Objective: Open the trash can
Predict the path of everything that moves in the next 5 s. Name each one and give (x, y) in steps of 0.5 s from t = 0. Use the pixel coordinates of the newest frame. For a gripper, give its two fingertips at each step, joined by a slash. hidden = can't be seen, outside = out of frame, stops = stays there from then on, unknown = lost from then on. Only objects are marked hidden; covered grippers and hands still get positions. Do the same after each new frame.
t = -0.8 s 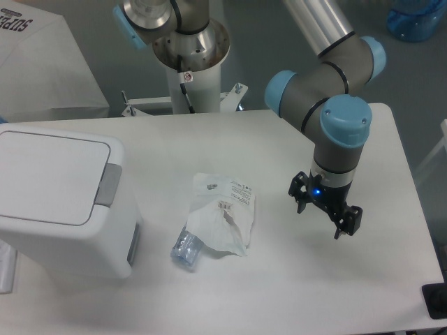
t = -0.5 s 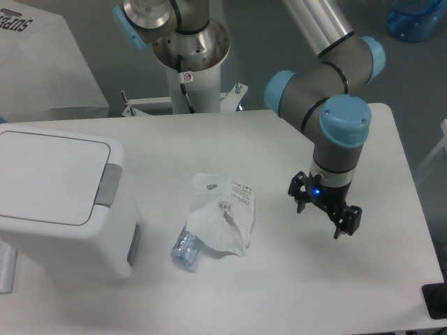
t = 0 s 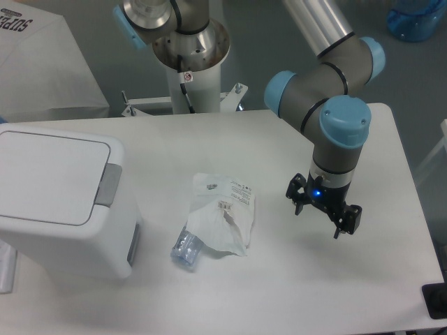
gripper: (337, 234)/(302, 212) (327, 236)/(289, 217) (312, 237)/(269, 220) (263, 243)/(215, 226) (219, 214)/(165, 192) (187, 203)/(134, 180) (166, 202)/(117, 179) (158, 209)/(110, 185) (158, 210)/(111, 187) (158, 211)/(111, 189) (163, 211)/(114, 187)

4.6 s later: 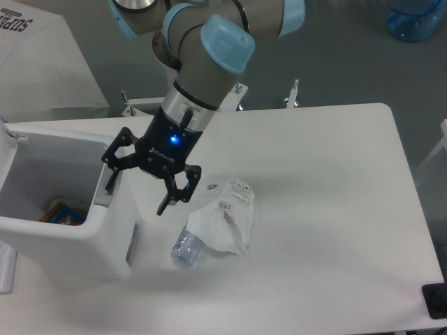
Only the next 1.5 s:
gripper: (158, 211)/(111, 189) (169, 211)/(119, 187) (271, 240)/(221, 222) (339, 242)/(292, 229)

